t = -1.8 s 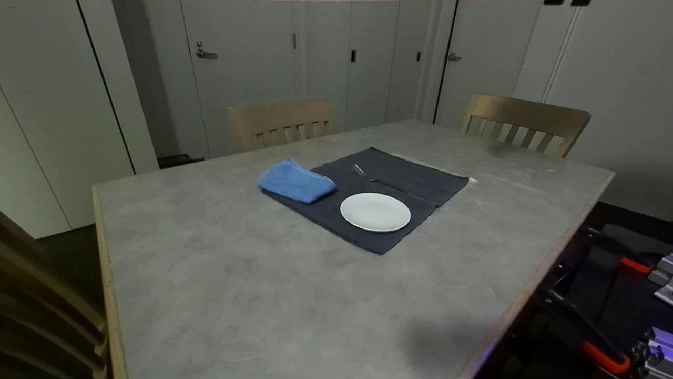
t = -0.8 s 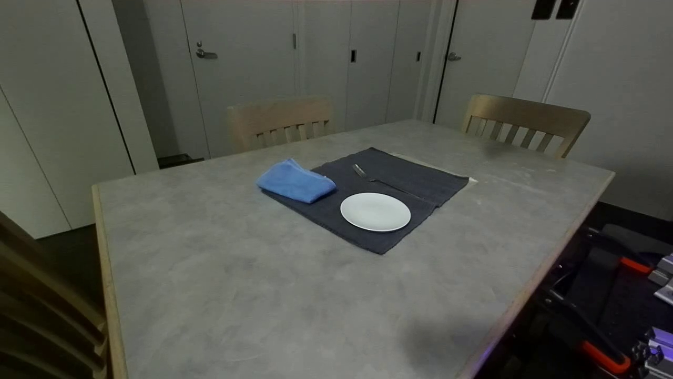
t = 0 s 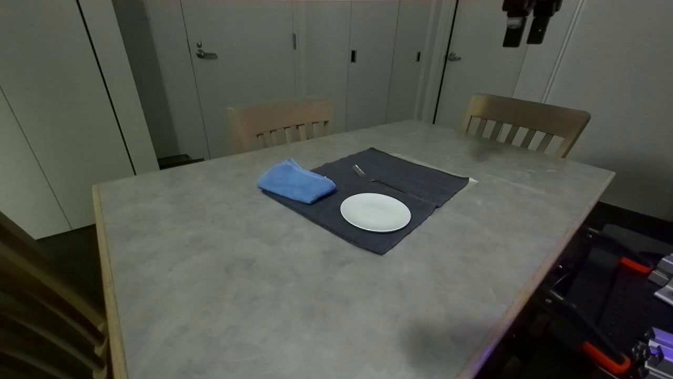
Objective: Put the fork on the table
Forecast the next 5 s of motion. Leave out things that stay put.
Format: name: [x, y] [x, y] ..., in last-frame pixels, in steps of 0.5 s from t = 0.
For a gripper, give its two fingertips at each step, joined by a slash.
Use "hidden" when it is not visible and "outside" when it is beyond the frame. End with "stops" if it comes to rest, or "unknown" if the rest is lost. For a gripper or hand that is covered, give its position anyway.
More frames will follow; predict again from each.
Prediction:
gripper: [531, 42]/[511, 45] [505, 51]/[485, 55] [485, 65]/[467, 70] [471, 81]/[453, 81] [471, 79]/[452, 80] [449, 111]/[426, 114] [423, 127]/[399, 132] [416, 152]/[392, 159] [419, 158]/[396, 164] [415, 162]/[392, 172] [407, 164]/[383, 174]

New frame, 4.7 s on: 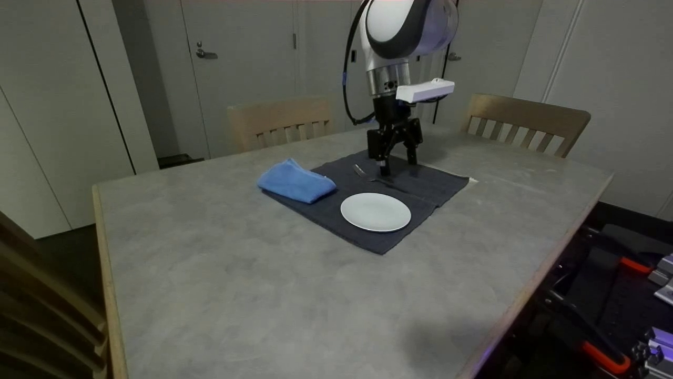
gripper: [411, 165]/[387, 175] [405, 163]/[381, 173] [408, 175]/[384, 185] [406, 176]/[383, 186] [402, 177]/[385, 185] [400, 179]/[386, 185] [400, 179]/[387, 185] [401, 181]/[388, 187] [398, 185]/[389, 189] stops

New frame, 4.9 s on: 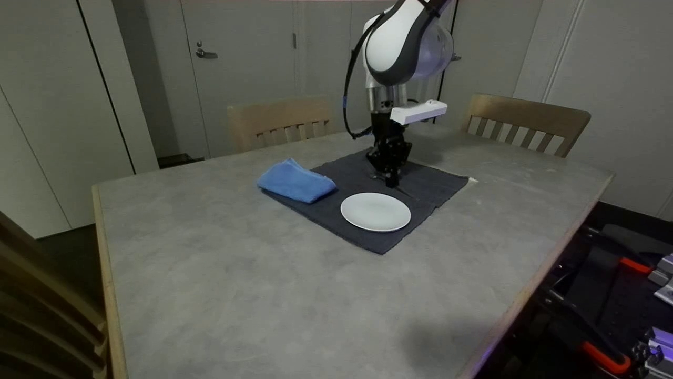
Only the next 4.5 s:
silver fork: [389, 184] [389, 183] [387, 187] [386, 191] [390, 195] [397, 192] [400, 196] [400, 203] [396, 211] [394, 216]
gripper: [393, 185]/[391, 186] [393, 184]/[390, 185] [392, 185]/[390, 186] [391, 192]/[388, 193] [396, 198]/[393, 199] [401, 191]/[399, 192] [410, 190]/[408, 191] [407, 201]/[405, 202] [403, 213]/[402, 215] [398, 217]/[396, 219]

